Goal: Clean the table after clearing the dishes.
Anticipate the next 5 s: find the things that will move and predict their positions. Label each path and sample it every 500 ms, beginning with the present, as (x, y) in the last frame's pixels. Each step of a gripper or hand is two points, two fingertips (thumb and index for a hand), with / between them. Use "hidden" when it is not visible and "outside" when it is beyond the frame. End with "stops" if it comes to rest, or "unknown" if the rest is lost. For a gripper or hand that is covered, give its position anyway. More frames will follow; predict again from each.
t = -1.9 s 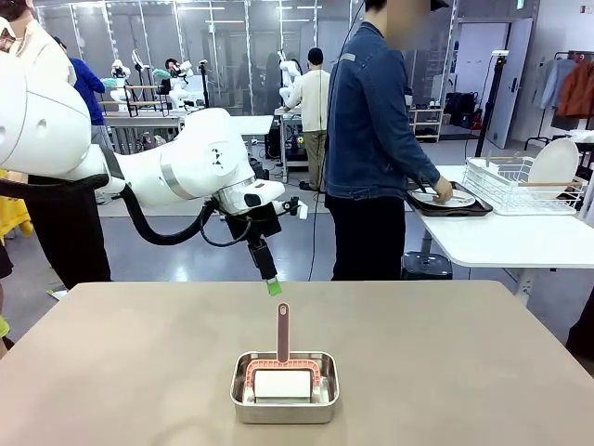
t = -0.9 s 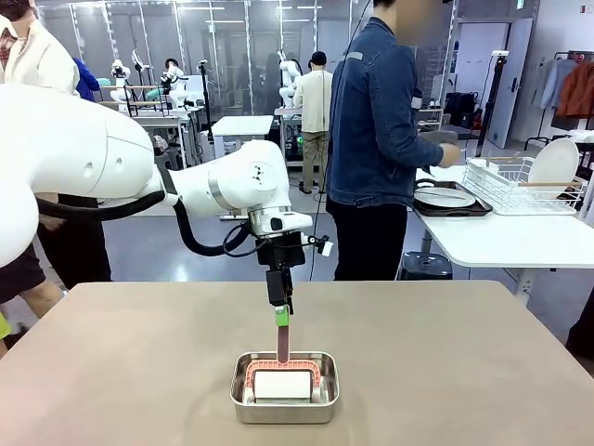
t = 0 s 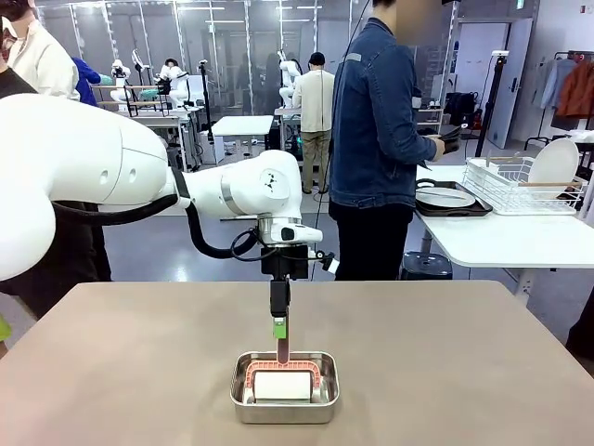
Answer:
pink lint roller: (283, 364) (283, 366) (285, 359) (287, 352) (277, 301) (260, 287) (202, 320) (192, 326) (189, 331) (190, 335) (189, 340)
metal utensil: (446, 138) (451, 130) (465, 127) (480, 124) (483, 162) hidden hidden hidden hidden hidden hidden
metal utensil: (447, 196) (447, 196) (447, 196) (447, 196) (447, 196) (447, 196) (434, 190) (445, 157) (453, 141) (452, 139) (447, 140)
dark gray dishcloth: (446, 142) (441, 128) (442, 134) (443, 139) (420, 146) hidden hidden (449, 151) (449, 148) (447, 145) (444, 145)
human hand on the left: (441, 138)/(445, 144) (446, 129)/(450, 135) (461, 127)/(465, 133) (476, 125)/(480, 131) (485, 151)/(483, 159) (440, 190)/(435, 195) (436, 188)/(431, 192) (443, 156)/(443, 161) (442, 144)/(443, 150) stops
human hand on the right: (439, 136)/(446, 141) (436, 124)/(444, 127) outside outside (424, 140)/(427, 146) outside outside (450, 144)/(451, 151) (447, 139)/(452, 146) (444, 135)/(450, 142) (441, 135)/(447, 141)
robot's left gripper: (281, 339)/(285, 330) (286, 343)/(287, 341) (287, 345)/(287, 343) (289, 333)/(289, 331) (276, 280)/(274, 280) (252, 267)/(249, 268) (195, 295)/(189, 298) (171, 309)/(165, 312) (175, 310)/(169, 314) (179, 315)/(172, 320) (176, 322)/(171, 327)

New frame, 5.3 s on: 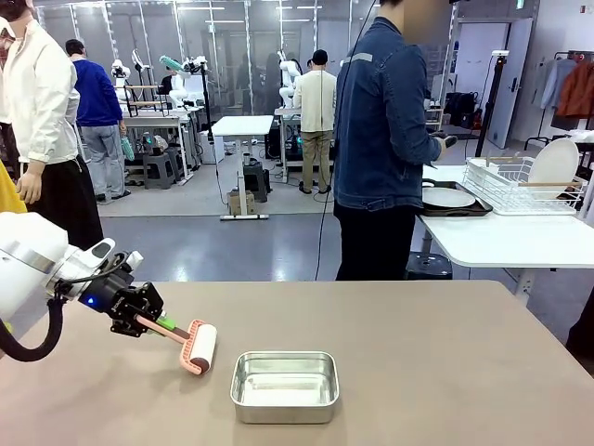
pink lint roller: (188, 343) (172, 345) (134, 348) (68, 364) (30, 367) (77, 335) (112, 331) (148, 326) (169, 323) (187, 314) (238, 301)
white plate: (443, 197) (443, 197) (443, 197) (443, 197) (443, 197) (442, 196) (444, 187) (447, 178) (453, 174) (456, 173) (448, 169)
metal utensil: (444, 140) (451, 137) (482, 123) (484, 162) hidden hidden hidden hidden hidden hidden hidden
dark gray dishcloth: (443, 144) (441, 146) hidden (421, 147) hidden hidden hidden hidden (447, 160) (446, 165) (451, 165)
human hand on the left: (442, 139)/(445, 145) (451, 138)/(453, 144) (477, 130)/(479, 136) (485, 151)/(482, 160) (462, 190)/(456, 196) (459, 202)/(460, 208) (454, 188)/(456, 195) (450, 174)/(452, 182) (450, 167)/(451, 176) (452, 166)/(452, 175) (447, 160)/(447, 169)
human hand on the right: (439, 135)/(445, 141) outside outside outside outside outside outside outside (443, 156)/(442, 164) (438, 158)/(440, 165) outside
robot's left gripper: (172, 328)/(167, 334) (168, 330)/(163, 336) (122, 335)/(116, 340) (50, 350)/(41, 355) (14, 350)/(3, 355) (55, 322)/(46, 326) (147, 306)/(140, 308) (164, 301)/(158, 301) (161, 301)/(154, 302) (164, 299)/(158, 298) (250, 270)/(249, 266)

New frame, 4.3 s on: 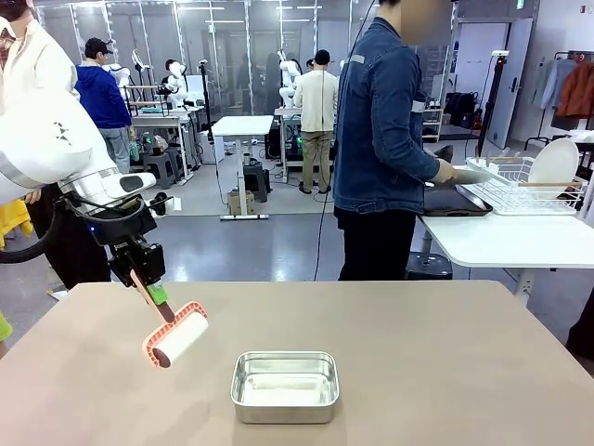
pink lint roller: (169, 323) (213, 299) (276, 303) (282, 331) (277, 349) (276, 357) stops
white plate: (460, 176) (449, 170) (445, 168) (516, 141) (538, 161) (536, 167) stops
dark gray dishcloth: (444, 162) (448, 170) (456, 158) hidden hidden hidden (419, 169) (419, 175) stops
human hand on the left: (455, 170)/(455, 178) (447, 161)/(447, 170) (445, 158)/(445, 168) (522, 133)/(520, 142) (546, 146)/(542, 159) (541, 161)/(537, 174) (469, 198)/(462, 207) (383, 228)/(375, 234) (386, 228)/(379, 234) (373, 234)/(365, 241) (337, 247)/(331, 254)
human hand on the right: (438, 158)/(440, 165) outside (453, 156)/(451, 163) outside outside outside outside (414, 167)/(420, 172) (411, 170)/(418, 173) (399, 180)/(404, 182) (382, 201)/(386, 206)
robot's left gripper: (161, 302)/(154, 302) (211, 277)/(207, 274) (279, 283)/(281, 278) (287, 308)/(287, 304) (281, 332)/(280, 327) (279, 339)/(278, 330) (280, 335)/(279, 320) (276, 316)/(275, 295) (270, 306)/(267, 286) (272, 308)/(269, 288) (259, 282)/(257, 263)

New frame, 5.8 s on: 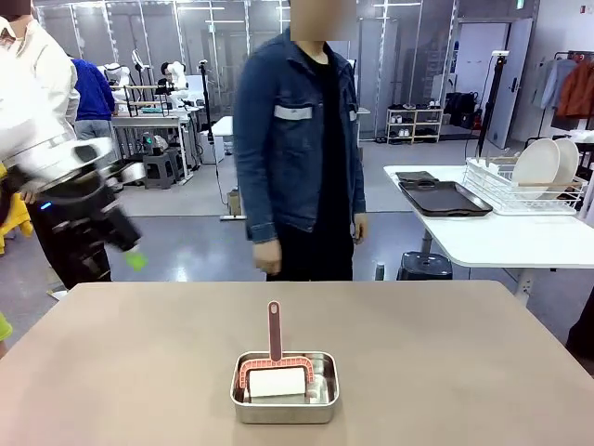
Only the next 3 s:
human hand on the left: (279, 267)/(276, 274) (273, 269)/(269, 277) (266, 272)/(261, 280) (259, 275)/(254, 283) (237, 276)/(232, 283) (228, 276)/(223, 283) (227, 276)/(223, 283)
human hand on the right: (355, 236)/(358, 244) (360, 249)/(364, 257) (364, 263)/(369, 270) (368, 276)/(374, 283) (347, 276)/(352, 283) (336, 276)/(342, 283) (335, 276)/(341, 283)
robot's left gripper: (147, 262)/(118, 265) (32, 284)/outside outside outside outside stops

